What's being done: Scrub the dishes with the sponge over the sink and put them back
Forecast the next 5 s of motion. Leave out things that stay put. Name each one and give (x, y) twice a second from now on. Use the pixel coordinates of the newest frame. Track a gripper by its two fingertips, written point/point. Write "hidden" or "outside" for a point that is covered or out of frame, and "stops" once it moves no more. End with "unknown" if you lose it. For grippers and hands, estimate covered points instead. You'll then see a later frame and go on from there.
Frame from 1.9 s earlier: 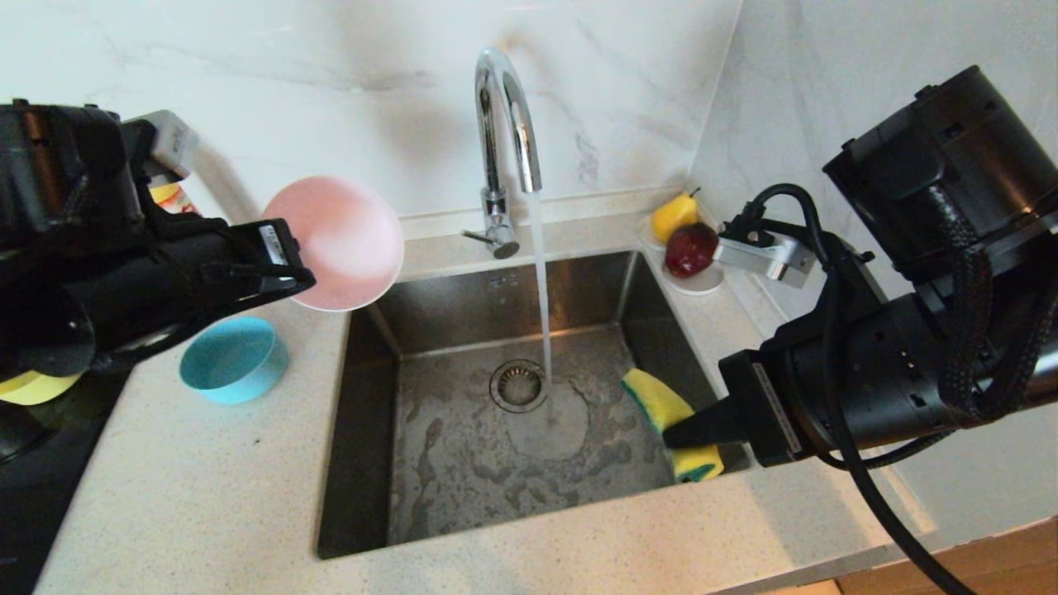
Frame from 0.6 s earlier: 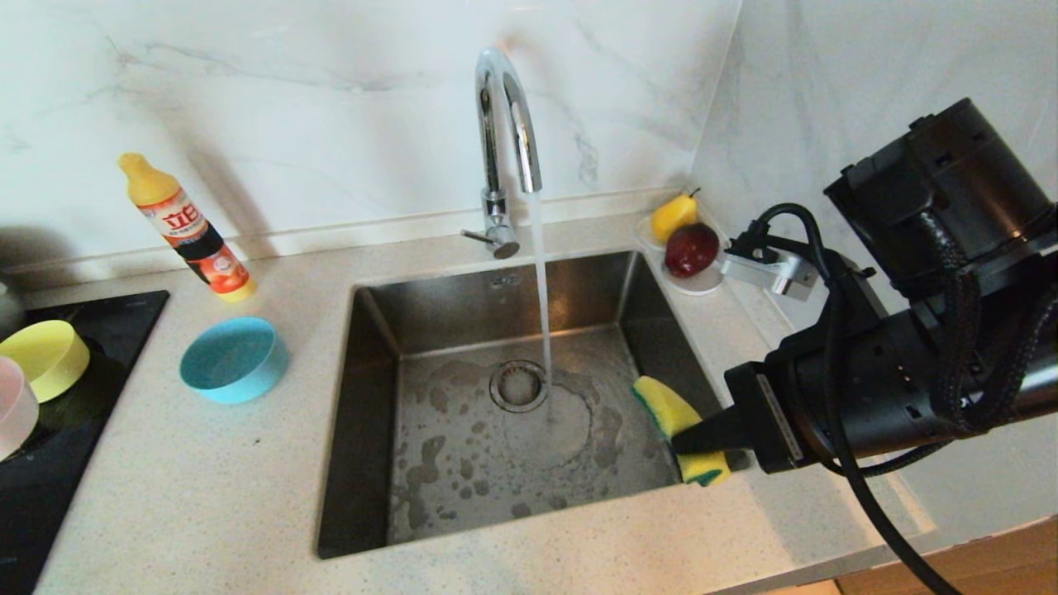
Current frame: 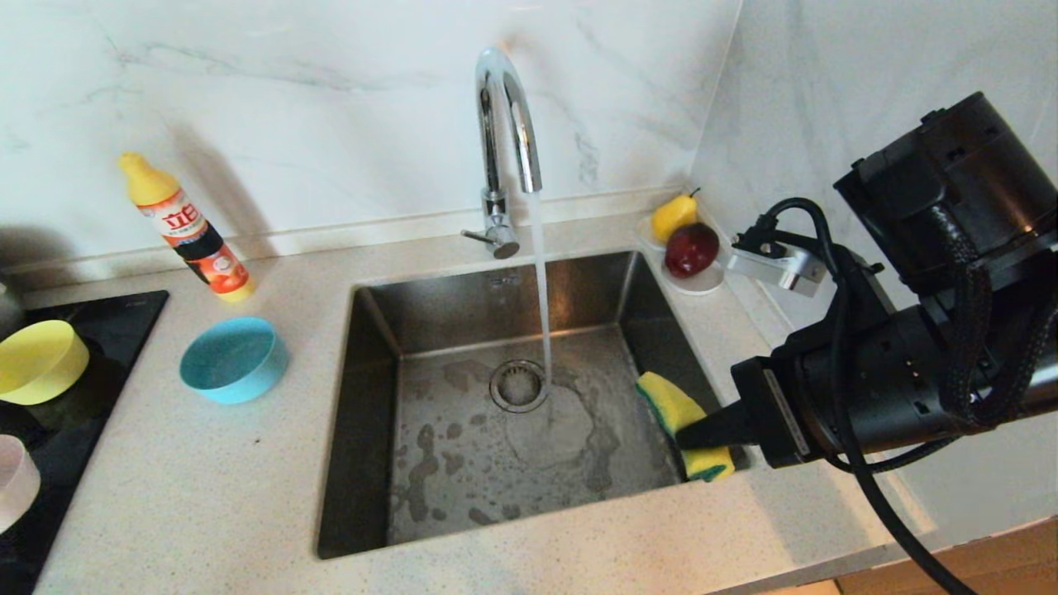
robot's left gripper: outside outside outside outside outside/(16, 378) (83, 390)/(85, 389) (103, 395)/(144, 372) (115, 415)/(185, 377) (132, 426)/(210, 382) (142, 443)/(223, 396) (160, 437)/(207, 409)

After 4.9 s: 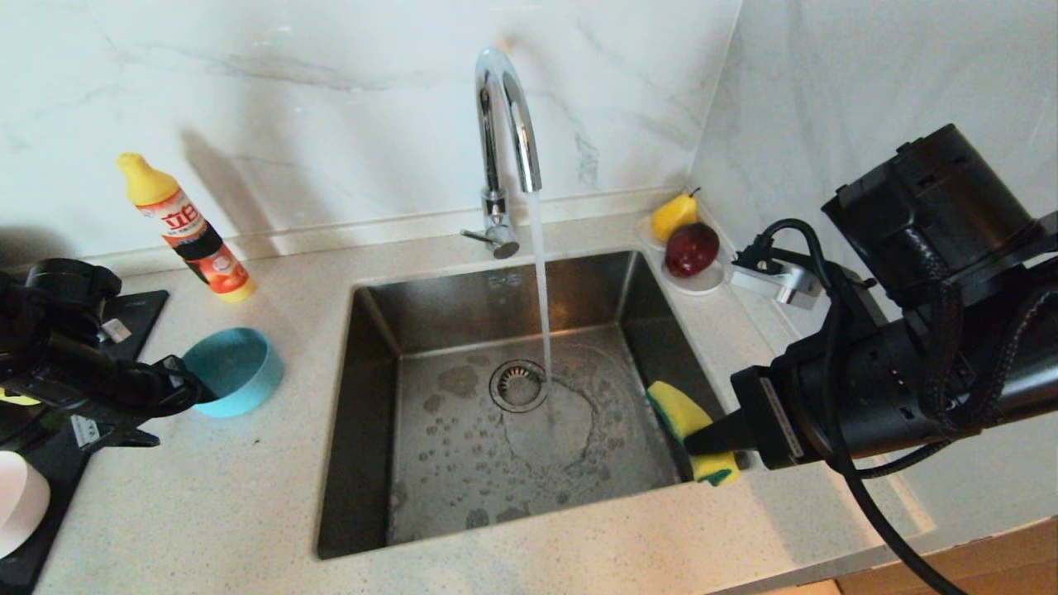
blue bowl: (228, 372) (219, 390) (210, 374) (298, 326) (423, 328) (497, 354) (519, 356) (530, 354) (531, 359) (518, 348) (470, 300)
yellow-green sponge: (693, 435) (693, 435) (693, 435) (690, 435) (703, 441) (710, 443) (706, 445) stops
robot's left gripper: (154, 442)/(215, 406) (182, 423)/(184, 422) (175, 404)/(177, 402) (255, 351)/(257, 350) (394, 348)/(396, 347) (460, 372)/(462, 371) (482, 374)/(484, 374) (493, 372)/(495, 371) (494, 376)/(496, 375) (489, 371)/(491, 371) (421, 308)/(423, 307)
robot's right gripper: (683, 460)/(684, 459) (683, 462)/(684, 462) (682, 461)/(684, 461) (679, 462)/(681, 462) (691, 468)/(693, 468) (699, 471)/(701, 471) stops

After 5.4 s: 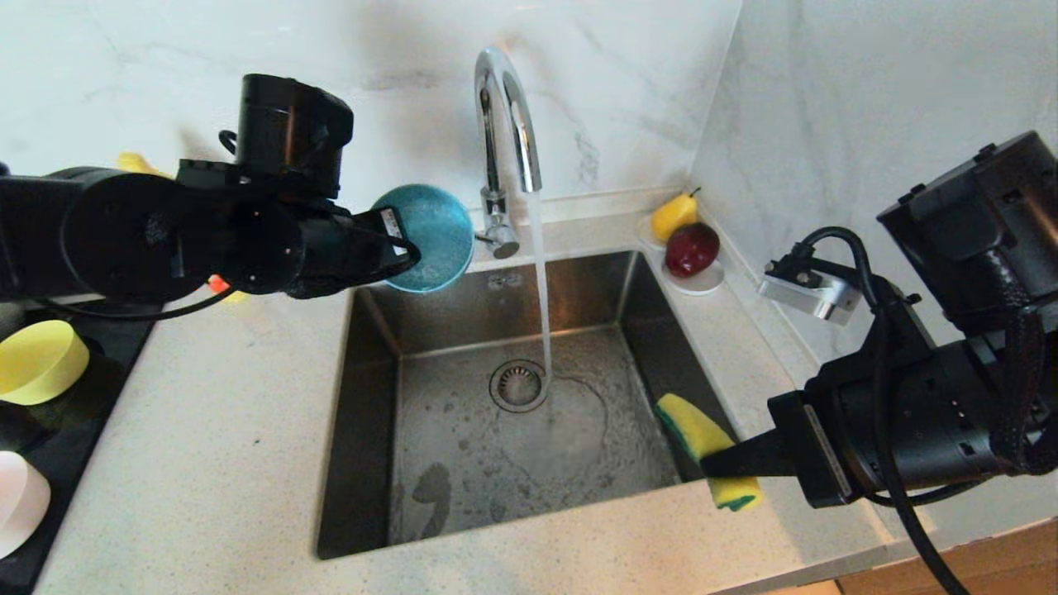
blue bowl: (418, 240) (386, 170) (340, 101) (315, 89) (353, 183) (425, 356) (496, 380) (525, 368) (541, 357) (538, 358) (534, 364)
yellow-green sponge: (709, 453) (705, 454) (705, 455) (707, 454) (705, 448) (696, 437) (651, 476) (604, 472) (560, 448) (563, 419) (574, 390)
robot's left gripper: (375, 250)/(378, 250) (338, 170)/(340, 169) (297, 94)/(300, 94) (252, 60)/(256, 60) (326, 208)/(329, 207) (392, 364)/(394, 364) (463, 359)/(466, 360) (487, 357)/(490, 357) (494, 344)/(496, 344) stops
robot's right gripper: (699, 481)/(701, 480) (696, 484)/(697, 484) (696, 484)/(697, 484) (697, 484)/(699, 484) (698, 468)/(699, 468) (683, 463)/(685, 462) (642, 525)/(643, 524) (583, 521)/(585, 519) (544, 482)/(546, 481) (551, 440)/(553, 439) (561, 420)/(563, 419)

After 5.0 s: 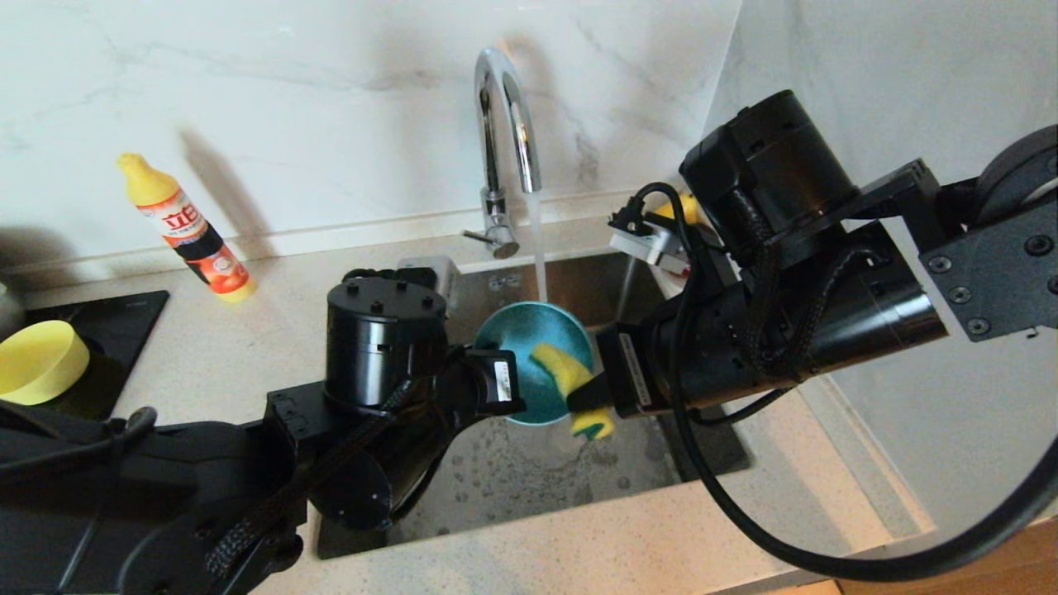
yellow-green sponge: (574, 390) (566, 384) (559, 360) (566, 354) (579, 374) (555, 400) (548, 399) (567, 369) (563, 351) (549, 361) (565, 365)
robot's right gripper: (561, 420)/(563, 419) (554, 410)/(555, 410) (541, 386)/(543, 386) (561, 363)/(563, 363) (575, 402)/(577, 402) (546, 433)/(547, 432) (529, 430)/(531, 430) (556, 395)/(558, 395) (551, 365)/(553, 365) (527, 392)/(529, 392) (554, 392)/(555, 391)

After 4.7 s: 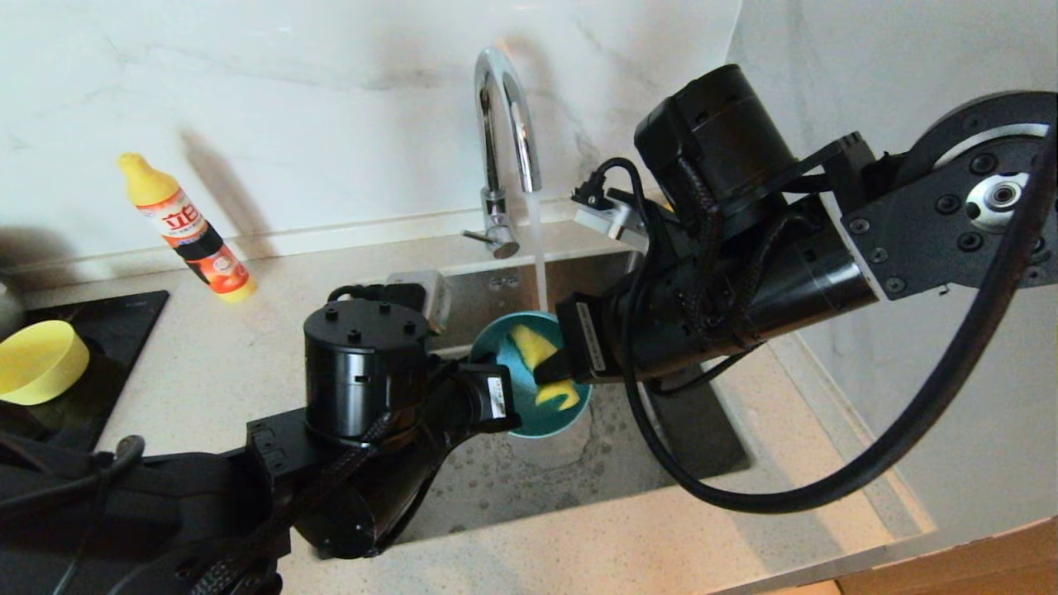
blue bowl: (532, 374) (528, 364) (522, 354) (505, 347) (492, 358) (507, 356) (515, 364) (525, 355) (525, 353) (522, 353) (490, 335)
yellow-green sponge: (544, 365) (561, 381) (549, 410) (574, 391) (652, 363) (684, 397) (679, 412) (683, 416) (686, 419) stops
robot's left gripper: (483, 357)/(486, 358) (480, 349)/(482, 349) (478, 342)/(481, 342) (456, 334)/(459, 334) (447, 355)/(449, 355) (469, 362)/(471, 361) (478, 379)/(480, 379) (491, 367)/(493, 366) (491, 372)/(493, 371) (491, 370)/(492, 369) (453, 354)/(455, 354)
robot's right gripper: (528, 391)/(530, 391) (563, 411)/(565, 411) (531, 456)/(533, 456) (558, 424)/(559, 424) (640, 387)/(641, 386) (672, 428)/(673, 427) (662, 441)/(664, 440) (667, 445)/(669, 444) (672, 452)/(674, 452) (674, 455)/(676, 455) (677, 461)/(678, 460)

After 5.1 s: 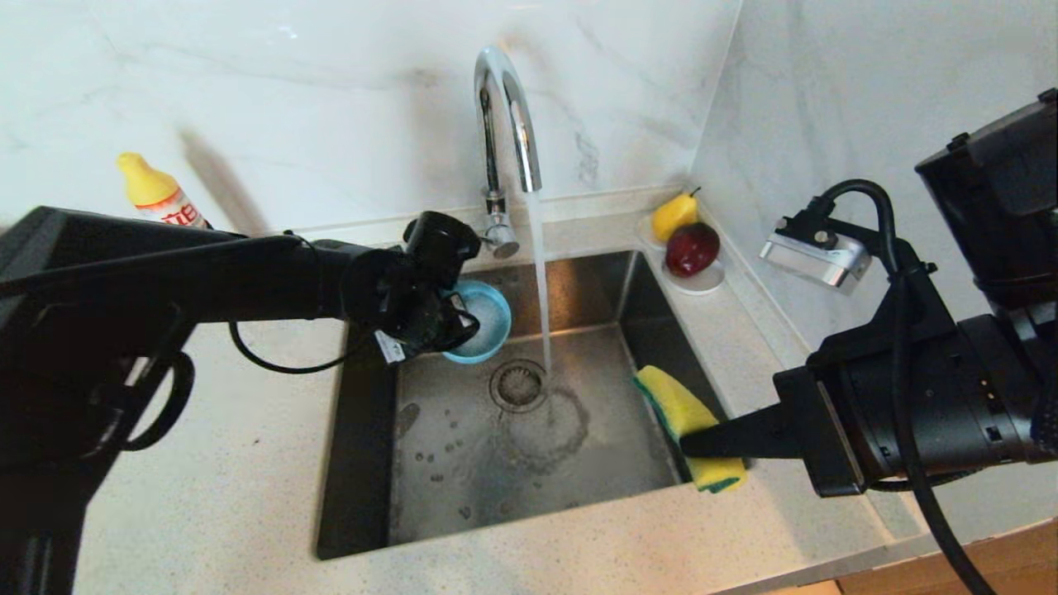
blue bowl: (469, 322) (417, 255) (367, 169) (328, 145) (289, 121) (349, 292) (250, 336) (118, 357) (131, 383) (149, 373) (159, 372)
yellow-green sponge: (689, 428) (689, 428) (684, 435) (682, 440) (679, 445) (689, 454) (703, 451) stops
robot's left gripper: (430, 336)/(432, 336) (374, 264)/(377, 264) (324, 174)/(326, 174) (274, 129)/(277, 128) (252, 127)/(255, 126) (315, 290)/(317, 290) (201, 361)/(204, 360) (72, 402)/(75, 400) (95, 428)/(97, 426) (120, 416)/(122, 414) (132, 414)/(133, 412)
robot's right gripper: (677, 461)/(679, 461) (676, 460)/(677, 459) (672, 469)/(674, 468) (671, 477)/(673, 477) (668, 477)/(669, 477) (677, 486)/(679, 486) (691, 483)/(692, 482) stops

